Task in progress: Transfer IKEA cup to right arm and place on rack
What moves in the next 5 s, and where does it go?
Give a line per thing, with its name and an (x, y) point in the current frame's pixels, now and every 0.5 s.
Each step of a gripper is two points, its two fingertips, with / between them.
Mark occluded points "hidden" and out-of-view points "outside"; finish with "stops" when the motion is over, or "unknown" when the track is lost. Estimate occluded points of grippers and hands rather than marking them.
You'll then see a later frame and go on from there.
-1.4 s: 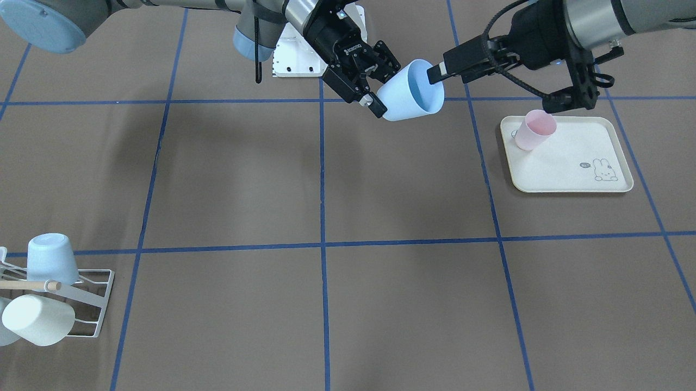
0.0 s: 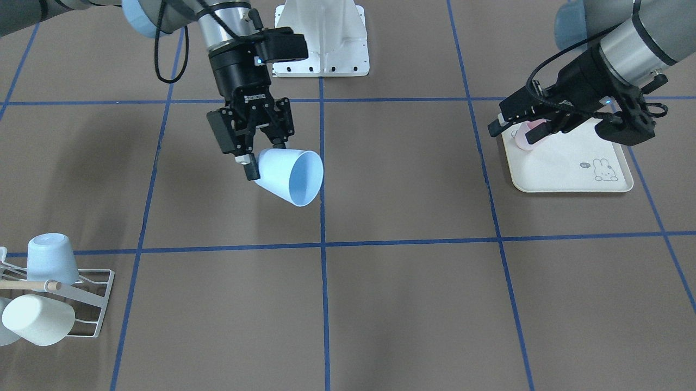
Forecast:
light blue cup: (289, 176) (136, 215) (21, 217) hidden hidden hidden (1, 244) (2, 248) (3, 252) stops
robot's left gripper: (528, 141)/(494, 134) (554, 150)/(518, 141) (573, 153)/(536, 144) stops
robot's right gripper: (252, 175)/(224, 186) (129, 202)/(102, 216) outside outside outside outside outside outside outside outside outside

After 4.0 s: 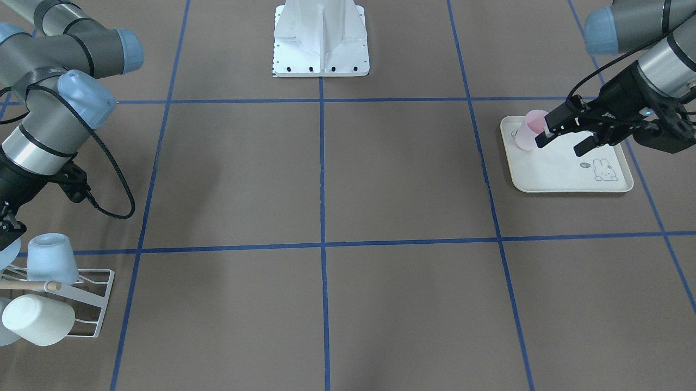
robot's left gripper: (574, 153)/(538, 144) (573, 153)/(538, 145) (573, 153)/(537, 145) (573, 154)/(537, 145) (578, 153)/(542, 144) (612, 161)/(572, 150) (629, 155)/(588, 147) (610, 141)/(572, 134) (593, 129)/(558, 120) (576, 125)/(543, 118) (565, 127)/(544, 123)
robot's right gripper: outside outside outside outside outside/(14, 259) (64, 200)/(50, 231) (139, 188)/(97, 211) (210, 170)/(164, 188) (235, 152)/(194, 172) (238, 148)/(199, 170) (239, 148)/(199, 170)

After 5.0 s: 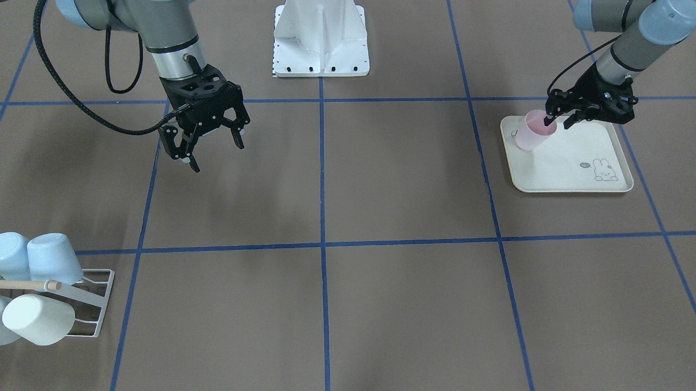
pink cup: (534, 129) (544, 130) (553, 131) (553, 135) (524, 127) (487, 108) (452, 86) (416, 64) (395, 60) (385, 64) (379, 70)
robot's left gripper: (566, 127)/(543, 123) (553, 127)/(551, 127) (564, 128)/(564, 128) (579, 129)/(578, 129) (540, 120)/(539, 120) (494, 87)/(494, 87) (470, 64)/(470, 64) (438, 54)/(437, 54) (413, 54)/(412, 54) (409, 60)/(408, 60) (401, 67)/(400, 67)
robot's right gripper: (239, 148)/(199, 170) (239, 147)/(199, 169) (244, 145)/(204, 166) (263, 138)/(225, 162) (300, 143)/(263, 170) (325, 135)/(289, 162) (351, 112)/(317, 136) (370, 100)/(338, 122) (379, 91)/(348, 112) (381, 87)/(351, 108) (384, 84)/(354, 104)

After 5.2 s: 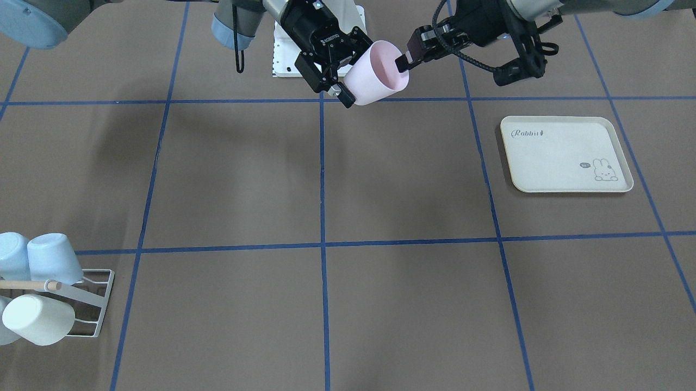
pink cup: (375, 73) (375, 73) (372, 75) (347, 108) (322, 141) (295, 173) (198, 183) (100, 193) hidden hidden hidden
robot's left gripper: (400, 67)/(399, 67) (399, 67)/(399, 67) (406, 67)/(389, 66) (431, 67)/(398, 64) (475, 104)/(444, 99) (533, 150)/(499, 144) (573, 162)/(533, 154) (586, 162)/(546, 153) (587, 160)/(547, 151) stops
robot's right gripper: (383, 84)/(353, 104) (379, 90)/(355, 103) (378, 91)/(354, 104) (374, 99)/(351, 110) (351, 134)/(326, 143) (295, 175)/(270, 186) (185, 185)/(162, 197) (55, 193)/(36, 208) outside outside outside

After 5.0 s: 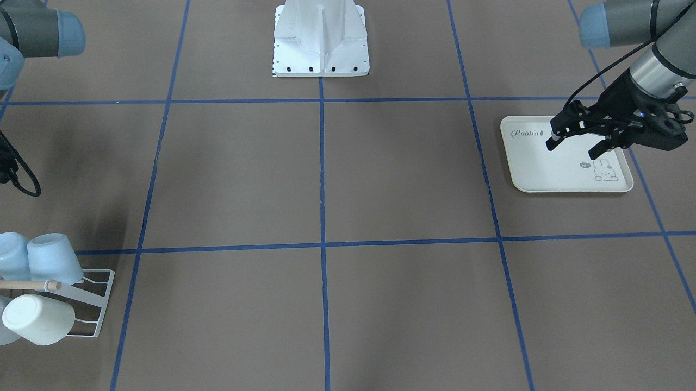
robot's left gripper: (588, 156)/(549, 147) (588, 156)/(548, 148) (587, 157)/(548, 148) (586, 157)/(547, 149) (587, 158)/(547, 149) (587, 158)/(547, 149) (586, 157)/(547, 148) (587, 155)/(548, 146) (589, 156)/(549, 146) (640, 159)/(595, 147) outside/(655, 142)
robot's right gripper: outside outside outside outside outside outside outside outside outside (33, 214)/outside (69, 211)/(5, 230)

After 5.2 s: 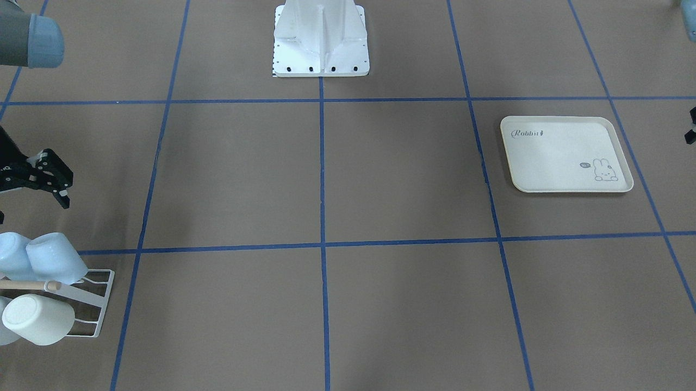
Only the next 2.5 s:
robot's left gripper: outside/(686, 141) outside outside outside stops
robot's right gripper: (69, 206)/(9, 221) outside outside outside outside outside

